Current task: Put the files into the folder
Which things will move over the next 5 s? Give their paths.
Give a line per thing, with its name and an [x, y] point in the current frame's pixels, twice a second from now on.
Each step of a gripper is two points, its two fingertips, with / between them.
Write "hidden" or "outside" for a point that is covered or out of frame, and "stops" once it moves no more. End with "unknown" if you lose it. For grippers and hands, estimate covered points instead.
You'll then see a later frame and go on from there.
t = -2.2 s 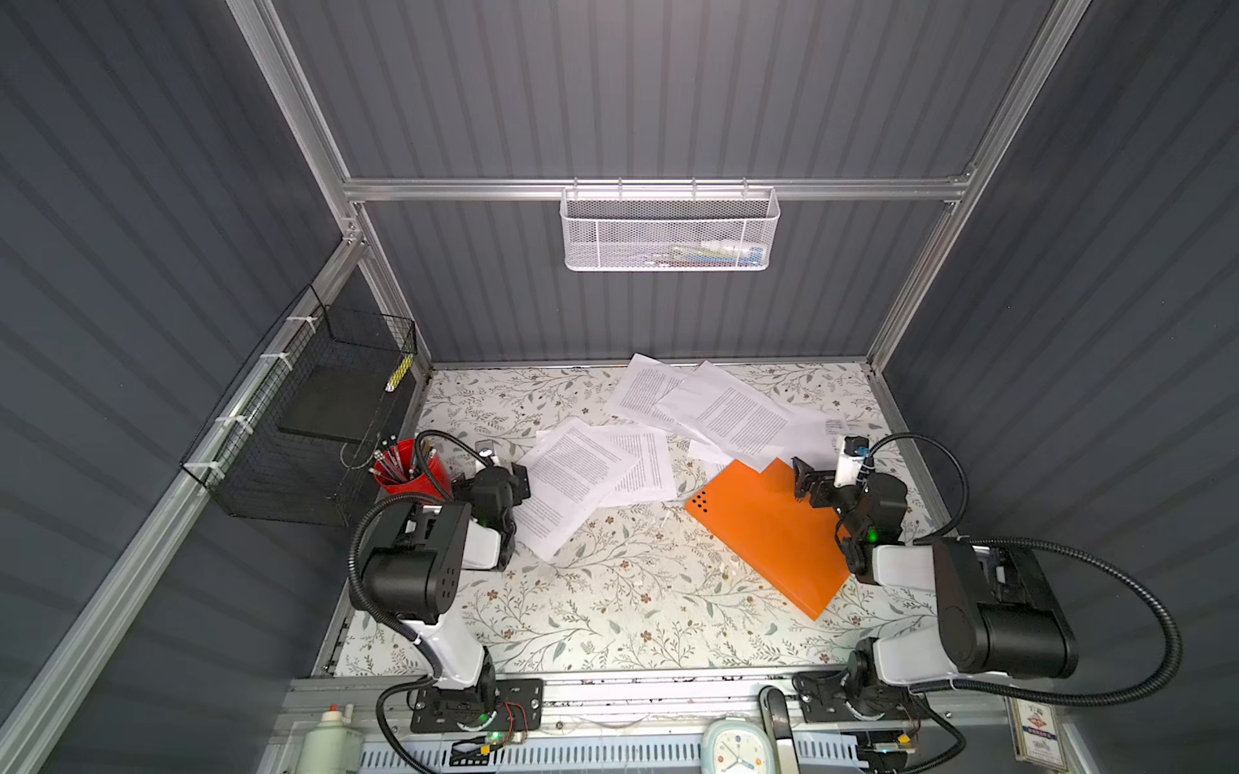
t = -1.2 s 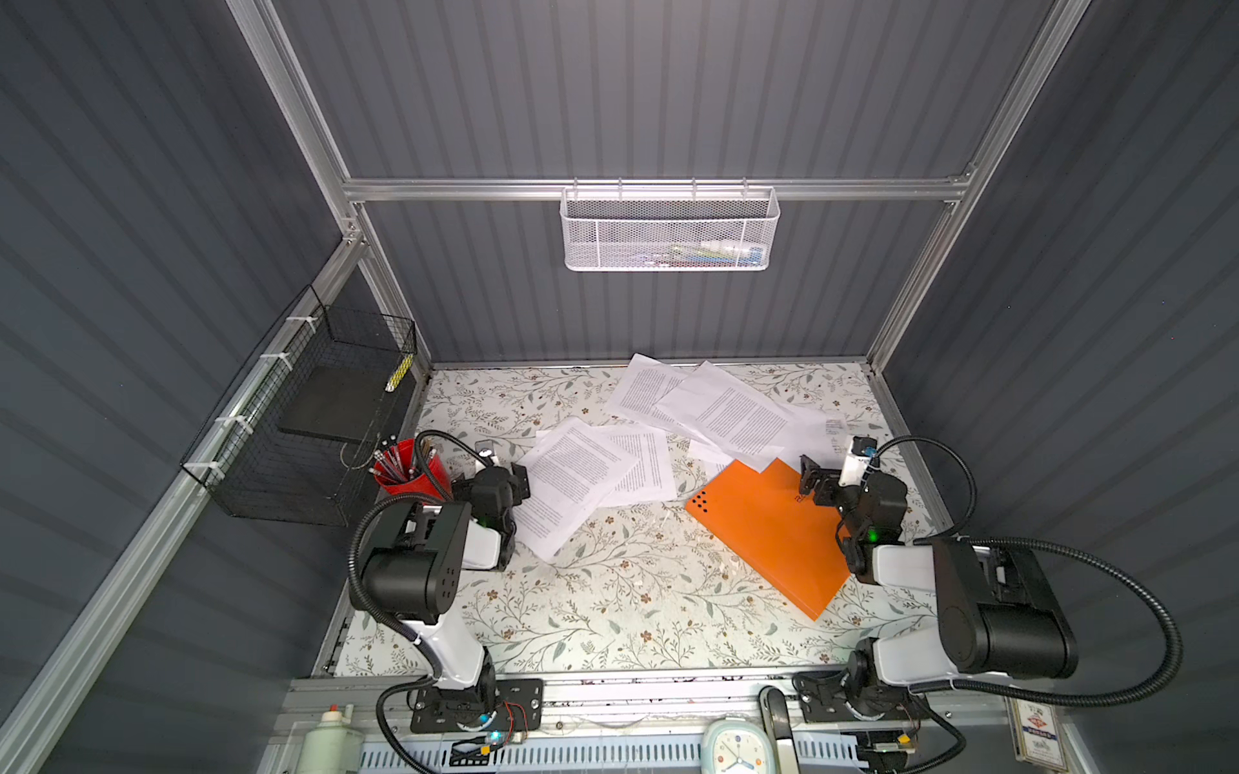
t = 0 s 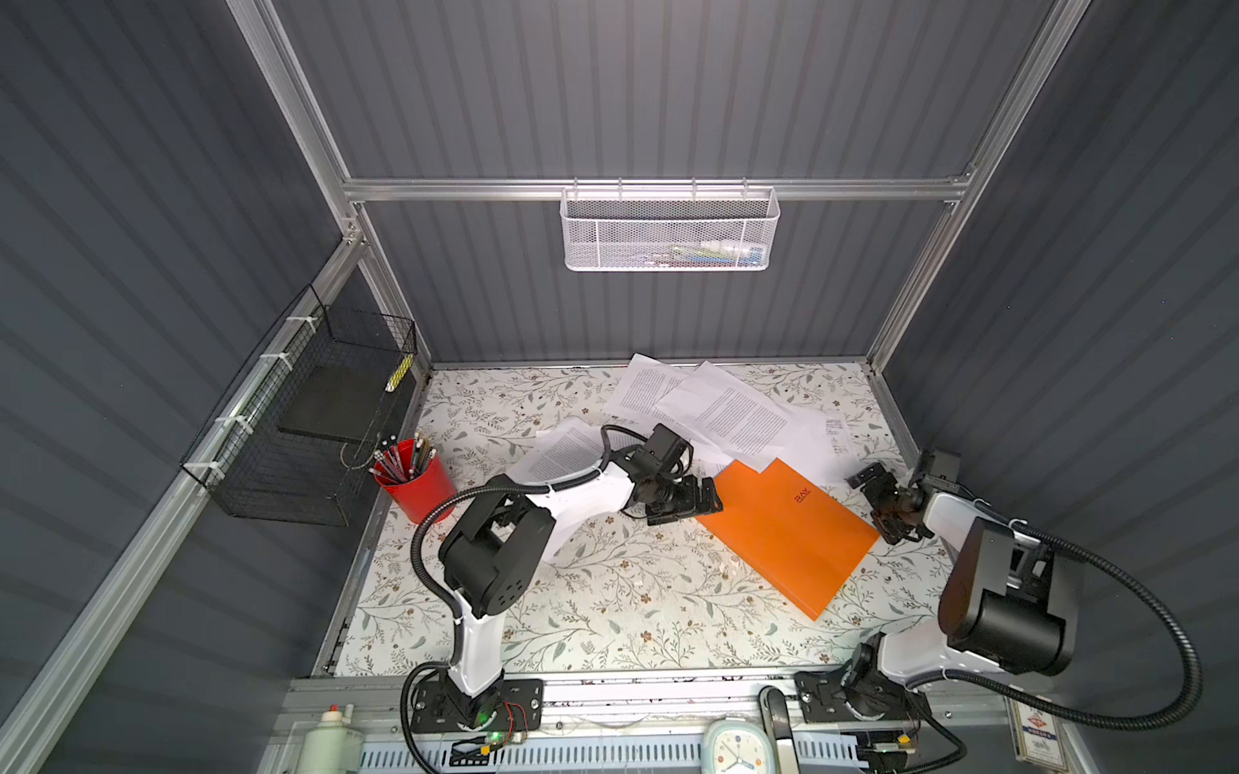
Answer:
orange folder with black interior: [782, 532] [776, 535] [749, 535] [710, 534] stops
robot's left gripper: [678, 516]/[720, 506] [696, 526]/[736, 510] [663, 478]/[698, 458] [634, 462]/[674, 450] [640, 518]/[685, 516] [644, 528]/[689, 526] stops
robot's right gripper: [849, 480]/[874, 520] [837, 481]/[858, 521] [785, 492]/[804, 530] [753, 494]/[780, 527] [738, 497]/[766, 526] [735, 496]/[760, 525] [739, 503]/[766, 532] [741, 502]/[773, 528] [729, 512]/[762, 538] [727, 510]/[764, 534] [722, 494]/[760, 514]

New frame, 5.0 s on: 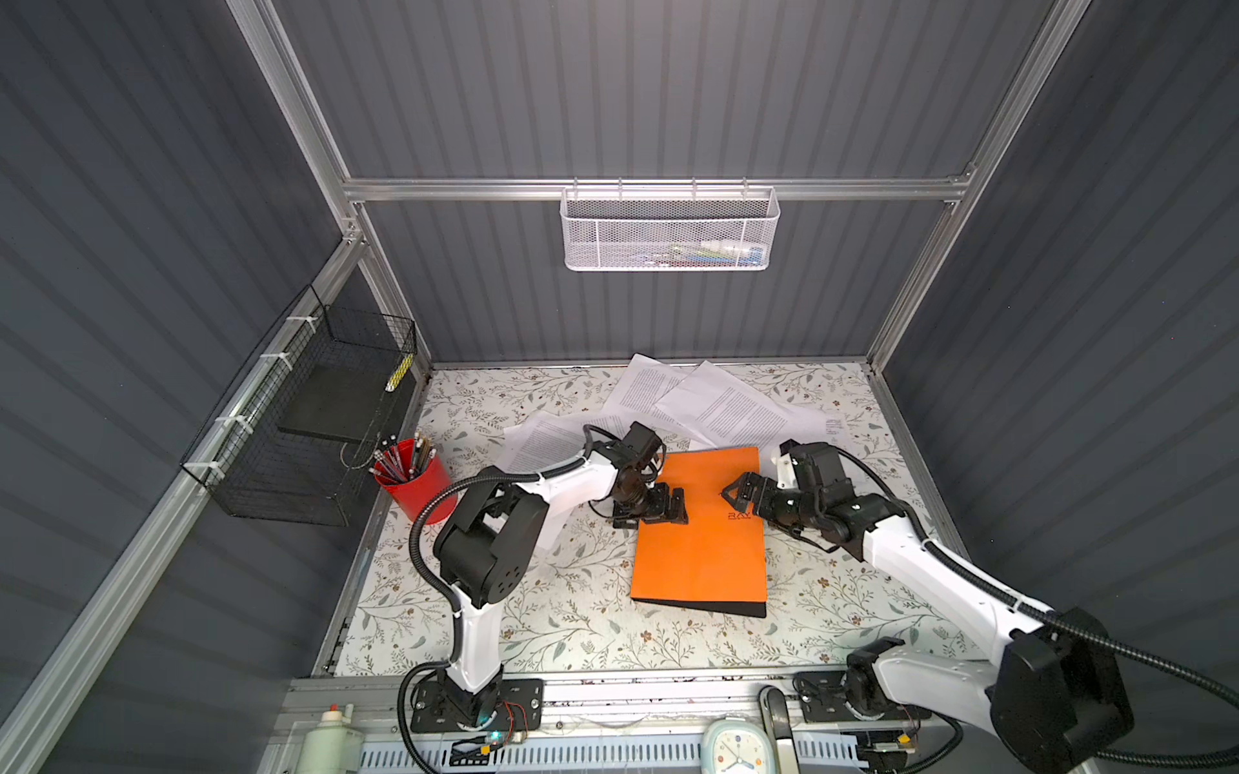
orange folder with black interior: [701, 532] [701, 526] [702, 525] [711, 525] [720, 527] [701, 531] [667, 542] stops
robot's left gripper: [645, 527]/[688, 523] [647, 525]/[685, 511] [639, 510]/[679, 500] [602, 472]/[647, 467] [580, 472]/[627, 470] [567, 441]/[617, 437] [534, 416]/[586, 407] [591, 529]/[635, 521] [583, 553]/[627, 545] [572, 559]/[617, 553] [572, 559]/[617, 552]
robot's right gripper: [722, 493]/[759, 511] [706, 500]/[724, 506] [719, 504]/[729, 506] [733, 506]/[734, 506] [735, 506]/[747, 510] [662, 480]/[676, 483] [602, 498]/[619, 499] [680, 559]/[696, 560] [674, 566]/[684, 568] [670, 558]/[678, 559] [671, 558]/[673, 558]

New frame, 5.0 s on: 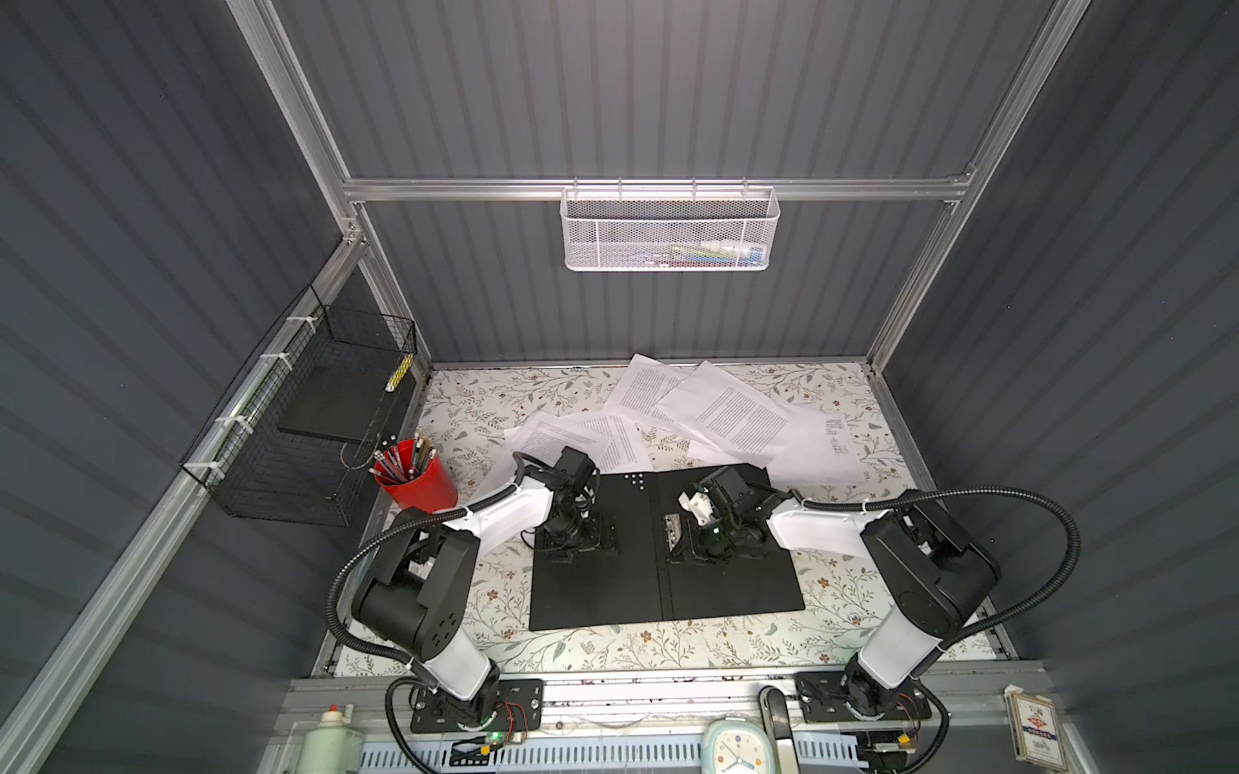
robot's left gripper: [572, 559]/[617, 552] [569, 558]/[615, 547] [570, 558]/[615, 545] [570, 555]/[614, 542] [571, 552]/[615, 540] [571, 552]/[615, 540] [555, 508]/[601, 494] [505, 452]/[548, 438] [499, 447]/[536, 439] [513, 441]/[547, 434] [521, 450]/[551, 438]
robot's right gripper: [671, 558]/[673, 558] [677, 553]/[678, 554] [683, 551]/[684, 552] [684, 532]/[694, 538] [700, 554]/[701, 555] [670, 510]/[675, 514] [681, 483]/[701, 496] [679, 494]/[705, 510] [679, 509]/[702, 525] [676, 507]/[696, 524] [669, 489]/[692, 503]

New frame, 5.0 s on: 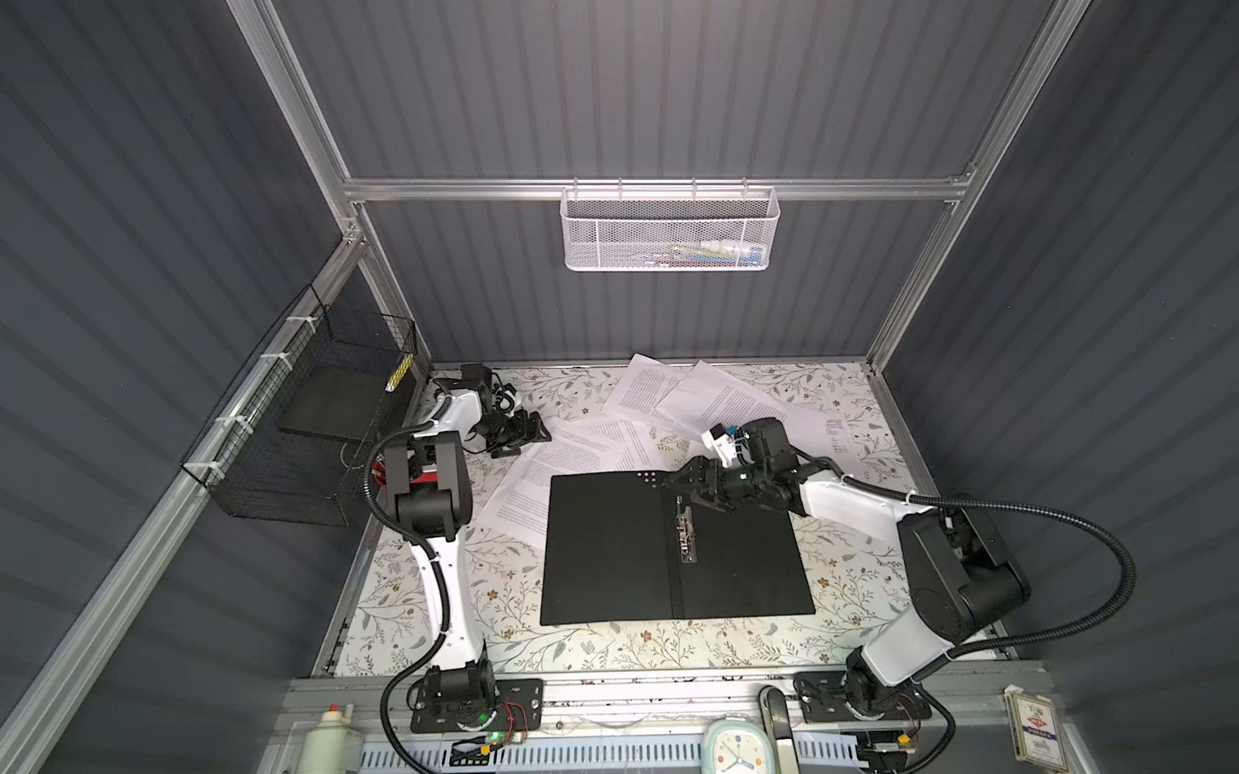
printed white paper sheet: [552, 486] [560, 490] [561, 490] [563, 490] [562, 486] [558, 440] [623, 401] [674, 369] [671, 377] [666, 390] [659, 400]
robot's left gripper: [522, 450]/[551, 438] [535, 457]/[557, 443] [541, 452]/[564, 433] [544, 464]/[562, 451] [544, 463]/[545, 463] [522, 402]/[523, 402] [627, 387]/[628, 387] [659, 342]/[660, 342] [633, 364]/[633, 363] [623, 366]/[624, 365] [613, 377]/[613, 376]
robot's right gripper: [667, 484]/[690, 498] [640, 458]/[660, 466] [633, 456]/[651, 464] [631, 458]/[648, 468] [643, 452]/[667, 466] [673, 435]/[698, 444] [699, 439]/[722, 447] [696, 417]/[707, 423] [696, 387]/[692, 390] [694, 394]/[692, 396] [692, 398]/[691, 400]

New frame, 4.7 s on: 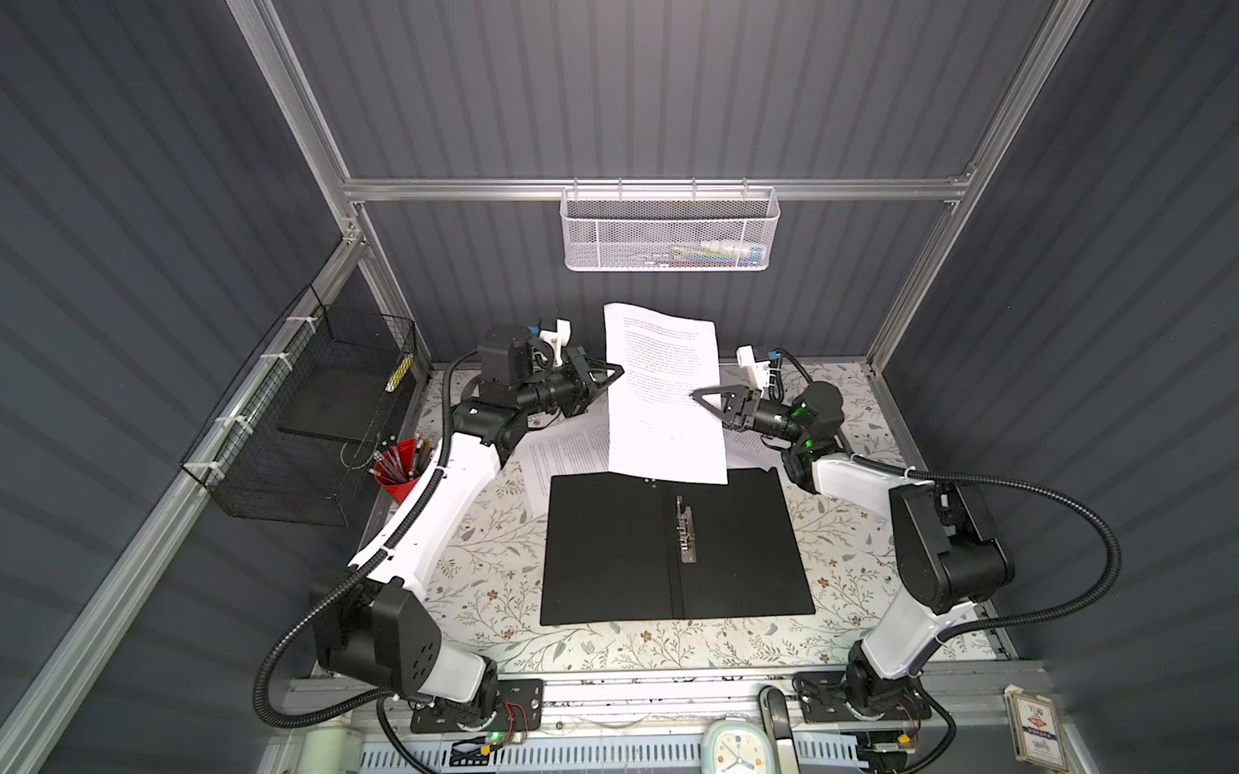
printed white paper sheet: [664, 393] [655, 406] [697, 467] [736, 523] [741, 533] stops
robot's left gripper: [620, 369]/[621, 369] [611, 382]/[611, 382] [592, 440]/[617, 420] [588, 501]/[617, 482] [587, 513]/[617, 495] [587, 513]/[618, 495] [585, 514]/[619, 494] [585, 514]/[619, 494] [586, 514]/[619, 494] [586, 511]/[619, 491] [581, 496]/[616, 475]
robot's right gripper: [693, 396]/[692, 398] [692, 401]/[691, 402] [720, 429]/[720, 429] [765, 502]/[766, 503] [772, 511]/[773, 512] [766, 513]/[767, 514] [767, 520]/[768, 521] [767, 521]/[768, 521] [764, 519]/[765, 519] [757, 517]/[774, 524] [758, 512]/[784, 525]

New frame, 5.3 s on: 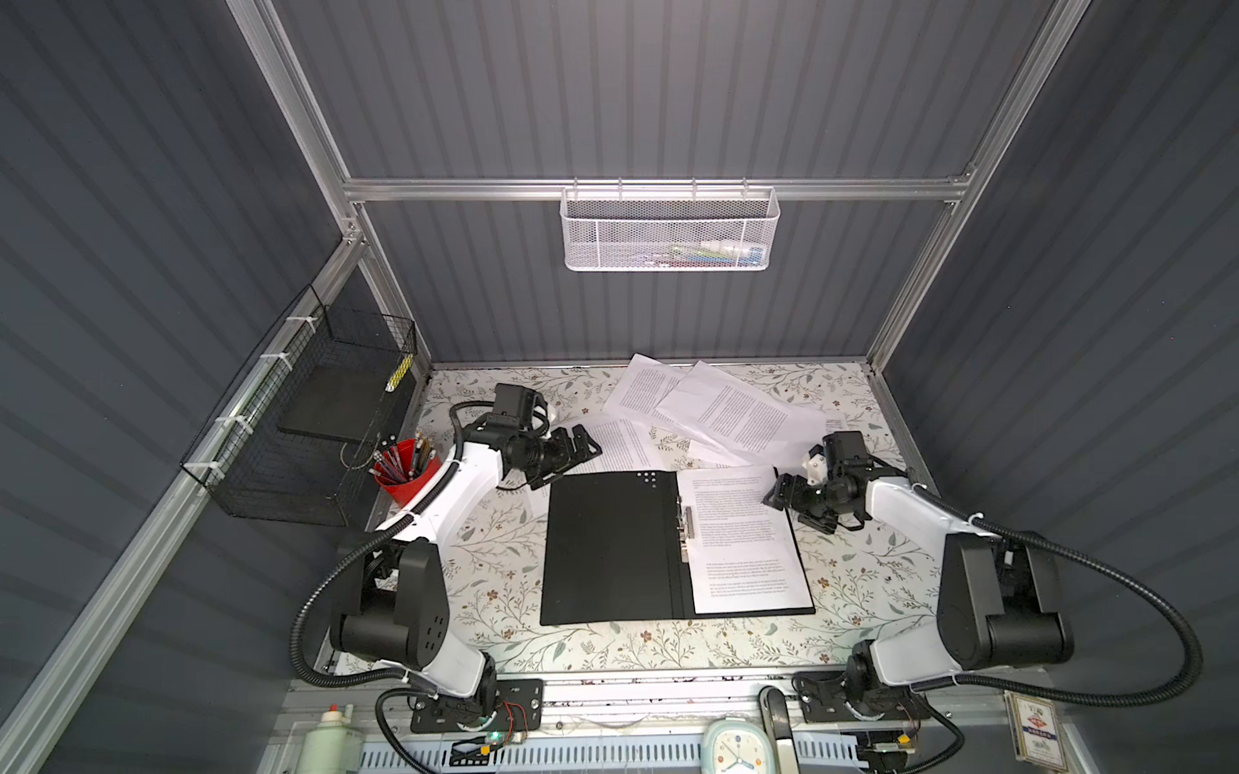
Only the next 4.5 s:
printed white paper sheet: [591, 461] [591, 461] [591, 461] [593, 462] [595, 463] [596, 464] [597, 464] [598, 464] [598, 464] [524, 414]
robot's left gripper: [563, 472]/[599, 451] [511, 450]/[547, 429] [510, 429]/[545, 420] [521, 431]/[550, 424] [524, 442]/[550, 435] [525, 446]/[553, 439] [518, 452]/[547, 447] [529, 449]/[542, 447] [531, 445]/[532, 445] [505, 374]/[505, 373]
robot's right gripper: [765, 501]/[798, 518] [762, 476]/[798, 494] [742, 483]/[770, 499] [739, 479]/[764, 495] [735, 480]/[757, 496] [733, 478]/[751, 495] [732, 478]/[749, 495] [732, 477]/[749, 495] [737, 473]/[754, 489] [744, 467]/[765, 482]

